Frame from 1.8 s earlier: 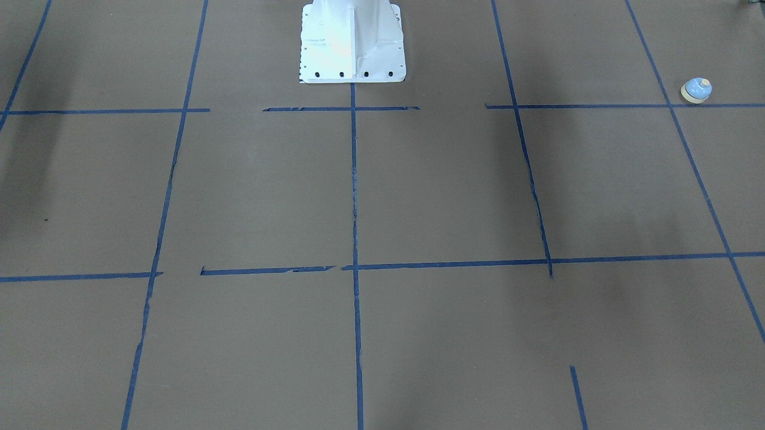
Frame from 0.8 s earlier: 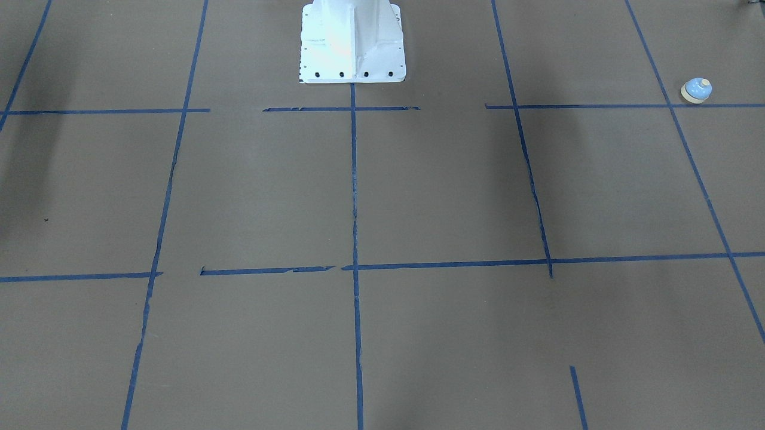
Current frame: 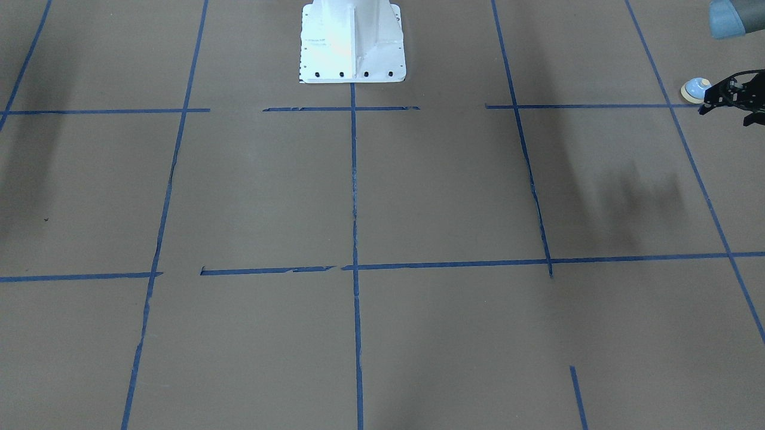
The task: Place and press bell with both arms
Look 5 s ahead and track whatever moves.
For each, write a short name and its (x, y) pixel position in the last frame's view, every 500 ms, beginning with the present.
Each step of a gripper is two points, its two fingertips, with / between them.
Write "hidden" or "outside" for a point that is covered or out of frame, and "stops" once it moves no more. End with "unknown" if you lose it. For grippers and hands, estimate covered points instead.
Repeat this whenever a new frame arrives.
light blue bell: (696, 90) (696, 90) (696, 90) (696, 91) (692, 94) (642, 122) (593, 151) (529, 185) (427, 236) (392, 252) (366, 264)
robot's left gripper: (745, 124)/(704, 113) (730, 107)/(694, 98) (719, 100)/(685, 92) (717, 93)/(685, 86) (709, 95)/(686, 89) (694, 108)/(669, 103) (641, 143)/(616, 141) (532, 179)/(505, 180) (438, 226)/(410, 233) (391, 260)/(362, 268) (378, 257)/(349, 265)

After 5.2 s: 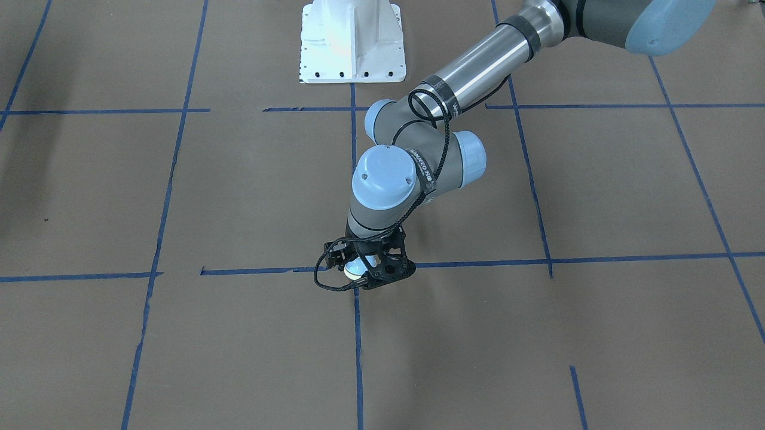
robot's left gripper: (376, 255)/(345, 264) (386, 256)/(344, 267) (473, 239)/(429, 245) (618, 205)/(573, 200) outside/(719, 161) outside outside stops
robot's right gripper: outside outside outside (15, 182)/outside (169, 208)/(119, 227) (298, 214)/(247, 225) (372, 250)/(344, 252) (364, 271)/(364, 271) (359, 273)/(359, 273) (361, 273)/(361, 273) (352, 275)/(346, 275)

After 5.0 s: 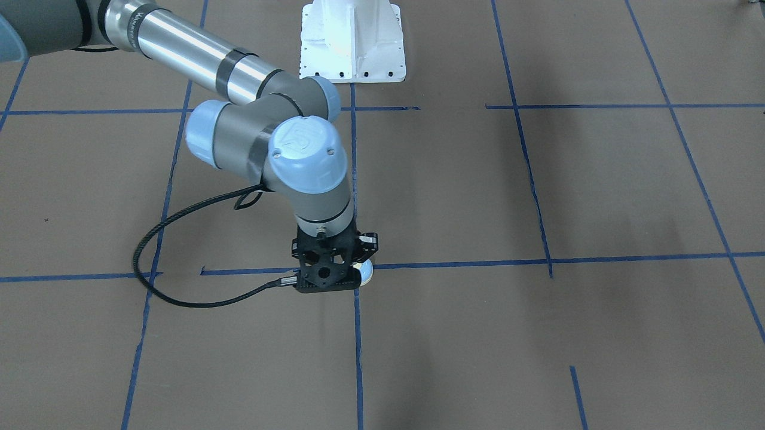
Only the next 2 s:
robot's right gripper: (346, 276)/(338, 276) (196, 269)/(149, 279) (41, 195)/outside outside outside

